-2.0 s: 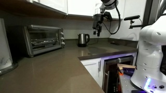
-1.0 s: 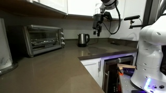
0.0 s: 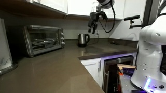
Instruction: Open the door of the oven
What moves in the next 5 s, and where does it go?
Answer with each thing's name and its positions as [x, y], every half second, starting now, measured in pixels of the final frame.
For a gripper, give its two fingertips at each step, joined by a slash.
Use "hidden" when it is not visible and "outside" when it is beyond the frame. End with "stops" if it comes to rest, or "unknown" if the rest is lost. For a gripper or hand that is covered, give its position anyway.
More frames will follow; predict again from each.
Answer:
gripper: [93, 34]/[90, 33] [85, 32]/[81, 31] [78, 30]/[73, 29] [74, 29]/[69, 28] [72, 28]/[67, 28] [64, 28]/[59, 28] [62, 25]/[56, 24] [57, 23]/[51, 22] [56, 24]/[50, 23] [55, 24]/[48, 23] [52, 26]/[46, 25]

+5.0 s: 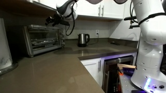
gripper: [52, 26]/[46, 25] [53, 27]/[46, 26] [54, 27]/[47, 26] [57, 29]/[50, 28] [58, 32]/[51, 31] [59, 31]/[51, 31] [60, 32]/[52, 31] [62, 32]/[54, 31] [63, 25]/[55, 25] [59, 22]/[52, 21] [55, 26]/[46, 25]

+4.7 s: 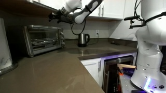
gripper: [57, 23]/[49, 21] [52, 29]/[43, 27] [52, 30]/[43, 28] [52, 27]/[44, 25] [54, 26]/[46, 24] [53, 27]/[45, 25] [51, 27]/[42, 25] [50, 29]/[42, 29] [51, 30]/[43, 30] [53, 31]/[44, 30] [55, 31]/[47, 31]

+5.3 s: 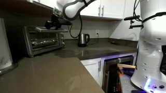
gripper: [55, 31]/[47, 32] [54, 33]/[50, 33] [54, 34]/[53, 34] [55, 34]/[55, 34] [56, 34]/[56, 34] [56, 33]/[56, 33] [57, 33]/[56, 33] [56, 34]/[56, 34] [57, 35]/[56, 35] [58, 35]/[58, 35] [58, 35]/[58, 35]

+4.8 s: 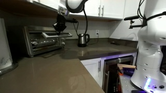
glass toaster oven door with silver handle: [51, 42] [51, 42] [51, 43] [51, 43] [51, 43] [51, 43] [52, 44] stops
gripper: [58, 35]/[58, 35] [58, 36]/[58, 36] [58, 37]/[58, 37] [59, 37]/[59, 37] [60, 37]/[60, 37] [61, 37]/[60, 37] [61, 38]/[61, 38] [61, 41]/[61, 41] [62, 41]/[62, 41] [64, 38]/[64, 38] [61, 35]/[61, 35]

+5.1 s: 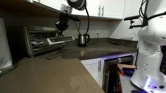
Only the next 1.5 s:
glass toaster oven door with silver handle: [53, 45] [54, 47] [56, 49] [57, 52]
gripper: [60, 35]/[60, 35] [60, 39]/[60, 39] stops

